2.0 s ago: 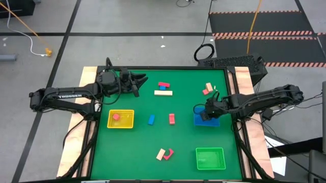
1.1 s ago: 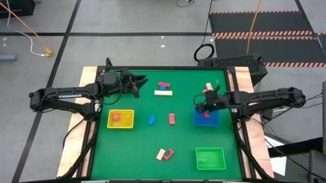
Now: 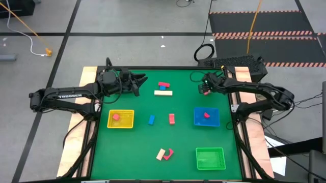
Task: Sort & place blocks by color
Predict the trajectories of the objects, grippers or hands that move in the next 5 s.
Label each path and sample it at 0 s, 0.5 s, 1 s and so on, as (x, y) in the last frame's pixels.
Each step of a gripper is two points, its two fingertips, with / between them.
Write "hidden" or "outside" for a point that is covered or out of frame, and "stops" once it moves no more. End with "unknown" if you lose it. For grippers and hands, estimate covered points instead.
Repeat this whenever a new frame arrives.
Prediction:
short wooden block: hidden hidden (199, 80) (193, 90) (191, 117) (199, 147) (205, 160) (204, 160) (203, 158) stops
robot's left gripper: (146, 75)/(148, 77) (146, 75)/(148, 77) (146, 75)/(148, 78) (146, 76)/(148, 79) (145, 79)/(147, 82) (145, 79)/(147, 82) (145, 79)/(147, 82) (144, 82)/(146, 85) (148, 92)/(150, 96) (153, 102)/(155, 105) (152, 114)/(154, 116)
robot's right gripper: (204, 85)/(211, 84) (206, 88)/(210, 88) (202, 83)/(205, 83) (190, 85)/(192, 85) (186, 119)/(187, 119) (200, 155)/(202, 154) (206, 165)/(208, 164) (203, 166)/(210, 165) (201, 167)/(205, 168) (190, 152)/(190, 153) (195, 152)/(194, 151)

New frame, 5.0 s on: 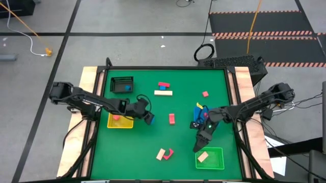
yellow basket: (121, 119) (123, 118) (126, 114) (126, 114) (126, 114) (126, 113) (127, 113) (128, 113) (128, 116) stops
red cube: (116, 117) hidden hidden hidden hidden hidden hidden (128, 111) hidden hidden (134, 116)
robot's left gripper: (152, 114)/(154, 116) (149, 118)/(152, 120) (152, 119)/(155, 121) (153, 116)/(157, 118) (153, 119)/(156, 120) (152, 119)/(156, 120) (150, 121)/(157, 123) (150, 119)/(157, 122) (151, 120)/(155, 122) (151, 114)/(155, 116) (136, 87)/(141, 88)
robot's right gripper: (195, 152)/(194, 151) (202, 152)/(200, 152) (202, 150)/(200, 150) (206, 145)/(198, 144) stops

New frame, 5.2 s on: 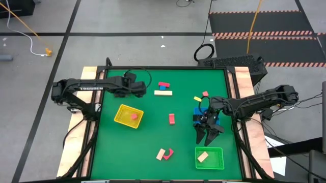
robot's left gripper: (130, 84)/(134, 85) (120, 85)/(125, 86) (121, 83)/(125, 83) (121, 82)/(128, 82) (135, 84)/(140, 89) (150, 90)/(154, 97) (156, 90)/(160, 98) (156, 88)/(158, 98) (157, 89)/(159, 98) (155, 94)/(156, 97) (156, 98)/(157, 102)

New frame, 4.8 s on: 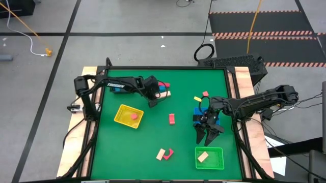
long wooden block: (162, 95) (166, 101) (171, 107) (174, 109) (173, 108) (173, 107) (172, 105) (170, 102) (171, 102) stops
robot's left gripper: (155, 96)/(156, 99) (158, 103)/(159, 106) (165, 111)/(167, 114) (167, 113)/(169, 116) (167, 112)/(169, 115) (167, 112)/(169, 114) (166, 109)/(169, 112) (164, 106)/(167, 109) (167, 107)/(169, 109) stops
robot's right gripper: (205, 145)/(198, 143) (204, 144)/(199, 144) (200, 143)/(197, 143) (183, 128)/(180, 125) (176, 110)/(176, 109) (177, 106)/(176, 106) (176, 102)/(176, 105) (177, 99)/(180, 102) (173, 95)/(176, 98) (171, 99)/(172, 100) (172, 99)/(173, 100)

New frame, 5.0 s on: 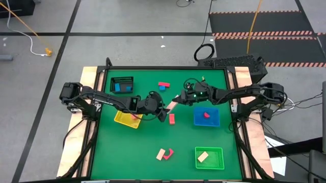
long wooden block: (173, 104) (186, 115) (203, 140) (212, 156) (209, 156) stops
robot's left gripper: (165, 105)/(170, 110) (164, 105)/(171, 111) (164, 104)/(171, 110) (161, 104)/(169, 109) (161, 103)/(169, 109) (160, 99)/(168, 105) (160, 95)/(168, 101) (160, 94)/(167, 102) (157, 91)/(164, 98) (154, 85)/(162, 91) (154, 84)/(162, 90)
robot's right gripper: (172, 99)/(173, 100) (185, 111)/(185, 111) (206, 143)/(206, 142) (209, 152)/(210, 150) (207, 155)/(209, 151) (204, 144)/(203, 141) (193, 101)/(194, 99) (198, 89)/(205, 89) (200, 93)/(208, 92) (201, 95)/(209, 93) (202, 95)/(205, 94)

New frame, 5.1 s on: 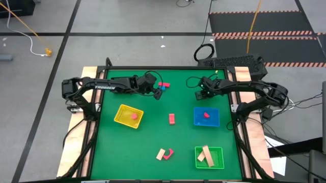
red cube: hidden (185, 80) (179, 82) (177, 85) (176, 87) (174, 90) (165, 94) hidden hidden (125, 117) (125, 117)
robot's left gripper: (154, 84)/(162, 90) (169, 89)/(171, 99) (176, 82)/(178, 95) (176, 82)/(178, 94) (177, 86)/(178, 98) (178, 89)/(178, 94) (175, 91)/(175, 96) (139, 105)/(141, 109) (131, 112)/(133, 115) (127, 113)/(132, 118) (131, 108)/(135, 112)
robot's right gripper: (202, 95)/(205, 94) (183, 81)/(185, 82) (178, 84)/(178, 84) (175, 91)/(175, 91) (173, 90)/(173, 91) (173, 90)/(173, 91) (178, 89)/(177, 91) (177, 101)/(180, 100) (175, 109)/(179, 107) (168, 115)/(173, 112) (172, 115)/(178, 112)

